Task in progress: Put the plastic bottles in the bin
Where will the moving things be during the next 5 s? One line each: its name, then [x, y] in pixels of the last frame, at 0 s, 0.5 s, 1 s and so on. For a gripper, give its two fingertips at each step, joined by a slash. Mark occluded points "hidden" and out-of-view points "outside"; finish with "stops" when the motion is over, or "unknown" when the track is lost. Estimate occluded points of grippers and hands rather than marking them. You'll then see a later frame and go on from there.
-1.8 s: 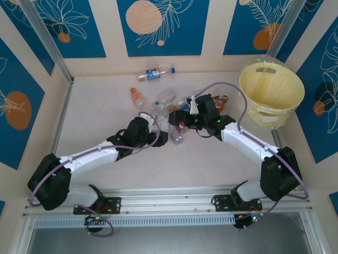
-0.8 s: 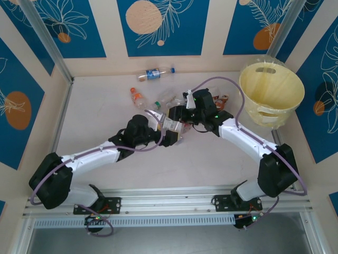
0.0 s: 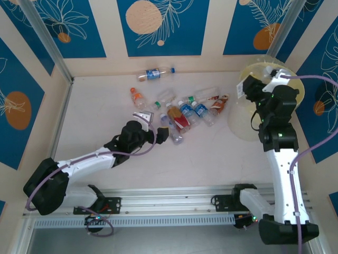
clear bottle with white label: [253, 85] [271, 80] [261, 96] hidden hidden hidden hidden hidden hidden hidden hidden
slim bluish clear bottle: [172, 129] [172, 129] [172, 129] [172, 129] [172, 129] [172, 129] [169, 129] [166, 130] [196, 116] [234, 99] [272, 82]
robot's left gripper: [150, 123]/[166, 127] [146, 124]/[162, 128] [144, 125]/[161, 129] [143, 126]/[160, 129] [141, 126]/[158, 129] [137, 129]/[154, 128] [124, 134]/[139, 126] [124, 134]/[139, 127] [120, 136]/[135, 127] stops
robot's right gripper: [251, 76]/[261, 79] [274, 72]/[283, 78] [258, 88]/[268, 92] [246, 90]/[260, 95] [247, 73]/[263, 80] [189, 102]/[202, 99] [164, 133]/[176, 130] [165, 138]/[175, 134] [165, 128]/[172, 125] [227, 86]/[236, 86] [264, 90]/[274, 93]

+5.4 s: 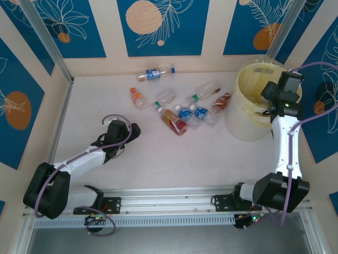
bottle with orange label and cap: [138, 99] [138, 99] [138, 99] [138, 99] hidden hidden hidden hidden [173, 111] [179, 109] [224, 89]
robot's left gripper: [120, 137]/[135, 128] [121, 138]/[136, 129] [125, 118]/[140, 110] [132, 107]/[145, 99] [136, 110]/[148, 103] [136, 110]/[144, 107] [140, 115]/[147, 113] [167, 122]/[171, 125] [170, 124]/[173, 126] [169, 122]/[175, 127] [159, 117]/[170, 121]
robot's right gripper: [272, 89]/[288, 96] [263, 82]/[283, 94] [228, 85]/[247, 87] [189, 107]/[206, 100] [191, 108]/[209, 100] [192, 109]/[210, 102] [186, 107]/[202, 108] [176, 97]/[187, 103] [179, 95]/[183, 97] [183, 94]/[186, 96] [237, 74]/[241, 76]

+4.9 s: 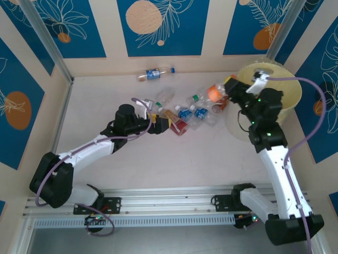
bottle with orange label and cap: [217, 92] [263, 76] [265, 89] hidden hidden hidden [252, 102] [252, 102] [252, 102] [252, 102] hidden
blue-label water bottle with white cap: [204, 115] [204, 115] [204, 115] [204, 115] [204, 115] [204, 115] [204, 115] [204, 115] [203, 116] [201, 112] [204, 90]
robot's left gripper: [160, 117]/[171, 121] [156, 117]/[169, 120] [155, 118]/[168, 121] [155, 119]/[168, 121] [153, 119]/[166, 121] [148, 120]/[163, 121] [146, 122]/[161, 121] [144, 122]/[159, 121] stops
robot's right gripper: [228, 78]/[232, 79] [286, 66]/[291, 70] [273, 83]/[279, 86] [263, 87]/[280, 95] [239, 80]/[260, 85] [197, 95]/[215, 89] [193, 114]/[211, 110] [198, 115]/[212, 110] [197, 116]/[212, 111] [197, 117]/[206, 113] [201, 95]/[212, 91]

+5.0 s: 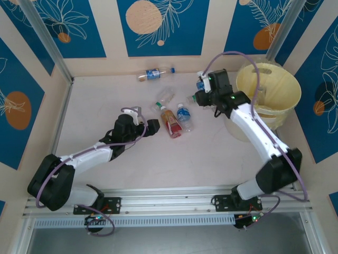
blue-label water bottle with white cap: [204, 90] [256, 73] [272, 76] [261, 83] [250, 90] hidden hidden hidden hidden [250, 90] [249, 91]
bottle with red and gold label: [171, 123] [171, 123] [171, 123] [171, 123] [171, 123] [171, 123] [171, 123] [170, 123] [165, 119] [163, 113] [169, 107]
robot's left gripper: [143, 123]/[157, 121] [142, 124]/[157, 122] [141, 124]/[156, 122] [140, 124]/[155, 122] [144, 125]/[159, 122] [159, 130]/[177, 126] [166, 131]/[183, 126] [162, 138]/[177, 135] [164, 137]/[175, 136] [161, 126]/[170, 127] [168, 121]/[175, 126]
robot's right gripper: [200, 95]/[211, 91] [246, 76]/[259, 78] [265, 76]/[274, 83] [261, 68]/[273, 84] [255, 64]/[269, 77] [209, 85]/[226, 87] [206, 91]/[224, 91] [207, 93]/[224, 93] [204, 95]/[221, 96] [186, 101]/[201, 102] [172, 99]/[185, 101]

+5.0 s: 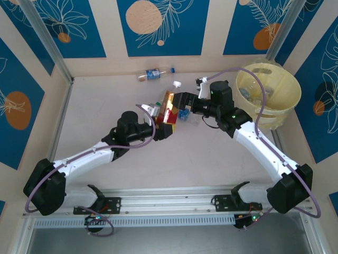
bottle with red and gold label: [169, 107] [172, 110] [173, 111] [191, 103] [233, 82] [264, 80] [264, 92] hidden hidden [261, 103] [261, 103]
robot's left gripper: [168, 121]/[175, 126] [171, 124]/[177, 128] [172, 123]/[178, 129] [164, 119]/[176, 125] [151, 120]/[167, 124] [150, 120]/[165, 123] [149, 120]/[165, 123] [149, 121]/[165, 123] [143, 123]/[159, 122] [125, 130]/[141, 123] [123, 134]/[138, 125]
robot's right gripper: [172, 99]/[185, 101] [165, 96]/[177, 98] [169, 98]/[178, 99] [186, 91]/[196, 93] [235, 67]/[248, 71] [280, 60]/[295, 68] [264, 83]/[278, 90] [256, 83]/[279, 92] [223, 85]/[243, 84] [183, 111]/[200, 106] [182, 118]/[196, 109]

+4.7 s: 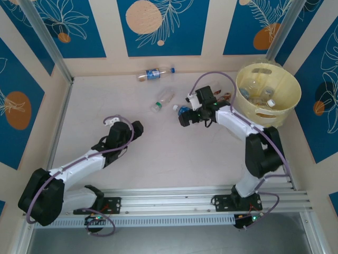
blue-label water bottle with white cap: [187, 114] [187, 114] [188, 113] [194, 105] [230, 94] [266, 83] [267, 88] [259, 94] hidden hidden hidden
robot's left gripper: [123, 133]/[138, 124] [123, 134]/[138, 125] [125, 136]/[139, 127] [127, 134]/[142, 126] [130, 135]/[144, 127] [134, 132]/[148, 125] [133, 131]/[147, 125] [134, 130]/[149, 125] [145, 109]/[161, 111] [151, 106]/[163, 109] [154, 110]/[157, 110]
robot's right gripper: [183, 120]/[198, 113] [181, 119]/[194, 109] [184, 119]/[192, 112] [190, 102]/[200, 96] [237, 74]/[251, 72] [271, 78]/[285, 79] [270, 77]/[295, 79] [263, 72]/[288, 76] [228, 80]/[249, 82] [218, 92]/[238, 91] [216, 93]/[236, 92]

